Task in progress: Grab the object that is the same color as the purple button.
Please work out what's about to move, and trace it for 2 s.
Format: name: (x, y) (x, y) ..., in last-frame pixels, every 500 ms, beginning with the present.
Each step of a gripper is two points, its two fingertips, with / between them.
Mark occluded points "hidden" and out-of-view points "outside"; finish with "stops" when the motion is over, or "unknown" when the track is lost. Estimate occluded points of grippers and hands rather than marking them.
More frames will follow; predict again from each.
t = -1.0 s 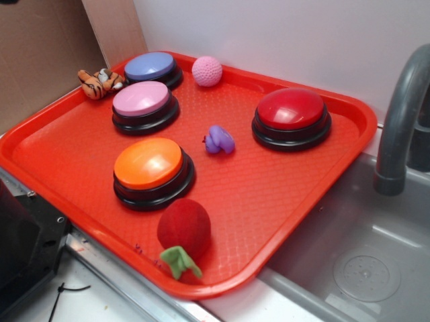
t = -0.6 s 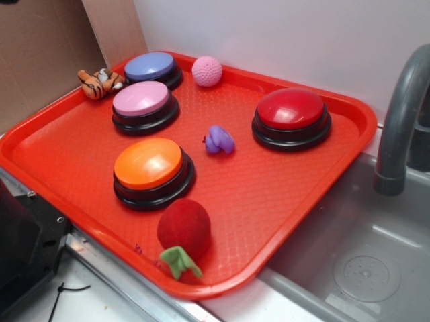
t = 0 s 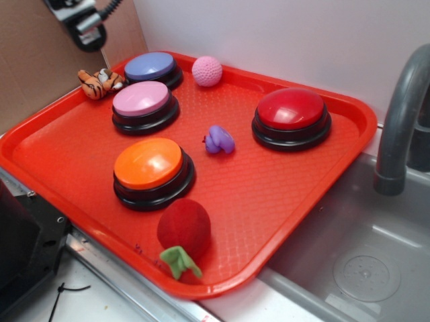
robot's right gripper: (78, 16)/(102, 41) (188, 66)/(202, 95) (223, 113)/(234, 144) (223, 132)/(233, 163) (223, 141)/(231, 165)

